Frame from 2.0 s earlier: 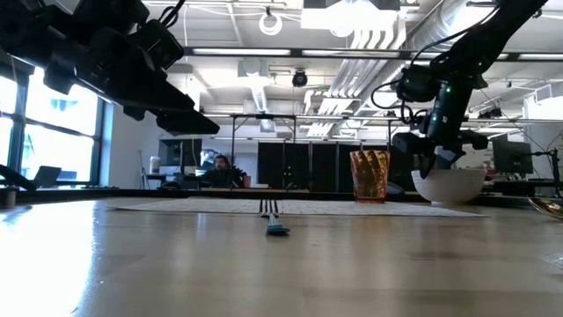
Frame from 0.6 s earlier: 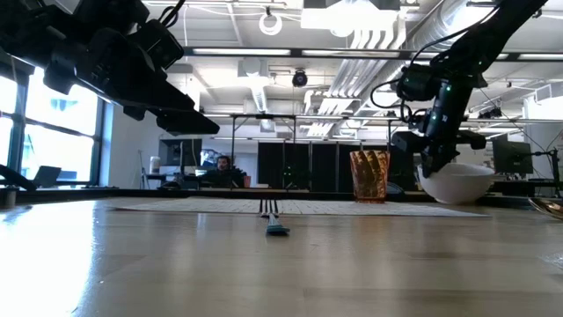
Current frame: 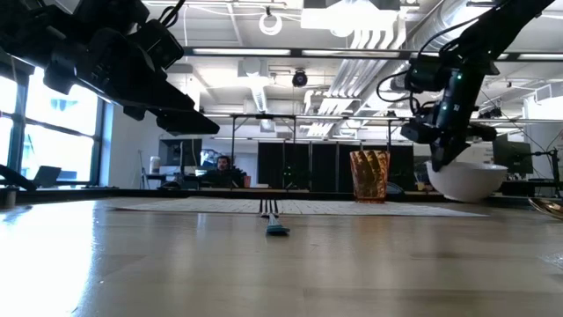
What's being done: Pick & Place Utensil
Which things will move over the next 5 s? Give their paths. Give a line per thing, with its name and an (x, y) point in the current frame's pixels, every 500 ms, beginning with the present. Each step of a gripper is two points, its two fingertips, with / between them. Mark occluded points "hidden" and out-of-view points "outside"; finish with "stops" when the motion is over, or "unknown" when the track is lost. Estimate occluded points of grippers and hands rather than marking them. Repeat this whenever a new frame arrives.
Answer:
white bowl: (466, 181) (479, 180) (453, 152) (399, 138) (317, 135) (296, 164) (290, 175) (294, 178) stops
robot's right gripper: (437, 173)/(438, 173) (447, 170)/(447, 170) (420, 136)/(420, 136) (376, 110)/(376, 110) (292, 117)/(292, 117) (276, 156)/(276, 156) (268, 164)/(268, 164) (275, 168)/(275, 168) (276, 168)/(278, 167) (273, 160)/(280, 157) (311, 125)/(317, 124)

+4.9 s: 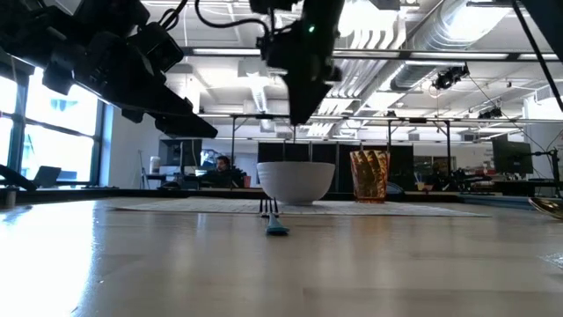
gold spoon with teal handle: (556, 210) (556, 210) (556, 210) (556, 210) (555, 211) (553, 213) (549, 209) (501, 170) (390, 131) (307, 140) (308, 159)
robot's right gripper: (294, 126)/(301, 125) (400, 139)/(396, 139) (516, 165)/(519, 159) outside outside outside outside (484, 168)/(484, 168) (357, 121)/(357, 121) (291, 141)/(291, 141) (296, 161)/(297, 161)

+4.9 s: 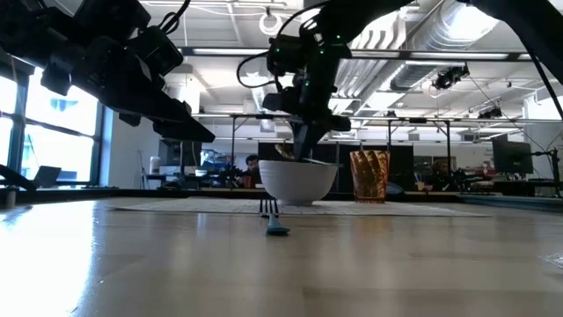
gold spoon with teal handle: (309, 159) (304, 159) (302, 157) (303, 162) (304, 168) (305, 172) (305, 172) (305, 172) hidden hidden hidden
fork with blue handle: (274, 219) (274, 219) (274, 219) (274, 219) (274, 219) (274, 219) (274, 219) (280, 219) (297, 220) (311, 220) (313, 219)
robot's right gripper: (297, 159)/(297, 160) (291, 159)/(292, 159) (289, 156)/(290, 156) (289, 155)/(292, 156) (283, 143)/(285, 143) (254, 124)/(255, 125) (243, 176)/(255, 177) (254, 203)/(272, 201) (269, 231)/(284, 229) (278, 223)/(279, 223) (281, 222)/(282, 220)

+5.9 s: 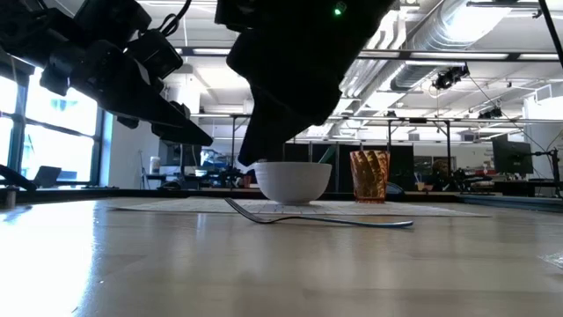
fork with blue handle: (318, 218) (318, 218) (318, 218) (318, 218) (318, 218) (318, 217) (306, 133) (314, 141) (322, 148) (316, 159) (313, 164)
robot's right gripper: (243, 161)/(248, 156) (245, 158)/(251, 158) (274, 187)/(278, 188) (275, 205)/(278, 205) (285, 221)/(289, 220) (288, 225)/(288, 225) (274, 137)/(274, 138) (283, 132)/(284, 132) (302, 155)/(302, 155) (291, 166)/(291, 166) (290, 174)/(291, 174)

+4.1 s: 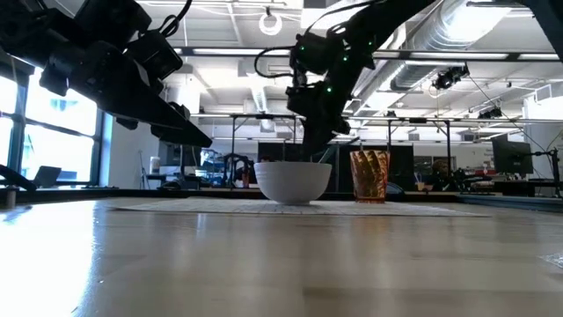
fork with blue handle: (324, 150) (314, 161) (313, 165) (311, 173) stops
wrapped purple straw: (557, 260) (557, 260) (557, 260) (557, 260) (557, 260) (557, 260) (557, 260) (557, 260) (557, 260) (556, 257) (512, 194)
robot's right gripper: (301, 159)/(301, 159) (291, 169)/(291, 169) (288, 173)/(289, 173) (281, 154)/(285, 155) (285, 122)/(288, 125) (341, 89)/(342, 93) outside outside outside outside (525, 208)/(523, 208)

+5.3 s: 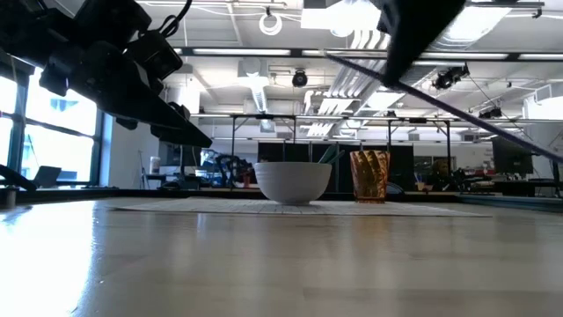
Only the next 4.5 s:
wrapped purple straw: (449, 108) (375, 68) (363, 83) (373, 118) (374, 124) (360, 142) stops
robot's left gripper: (210, 145)/(186, 128) (211, 145)/(186, 128) (211, 145)/(186, 128) (210, 145)/(186, 128) (211, 145)/(186, 128) (211, 145)/(186, 128) (210, 145)/(186, 128) (211, 143)/(187, 126) (217, 128)/(190, 105) (202, 86)/(172, 60)
robot's right gripper: (392, 90)/(391, 90) (346, 38)/(346, 38) (357, 52)/(358, 52) (373, 95)/(375, 95) (369, 83)/(378, 85) (369, 32)/(377, 37) (362, 31)/(365, 39) (383, 35)/(377, 48) outside/(412, 12) outside

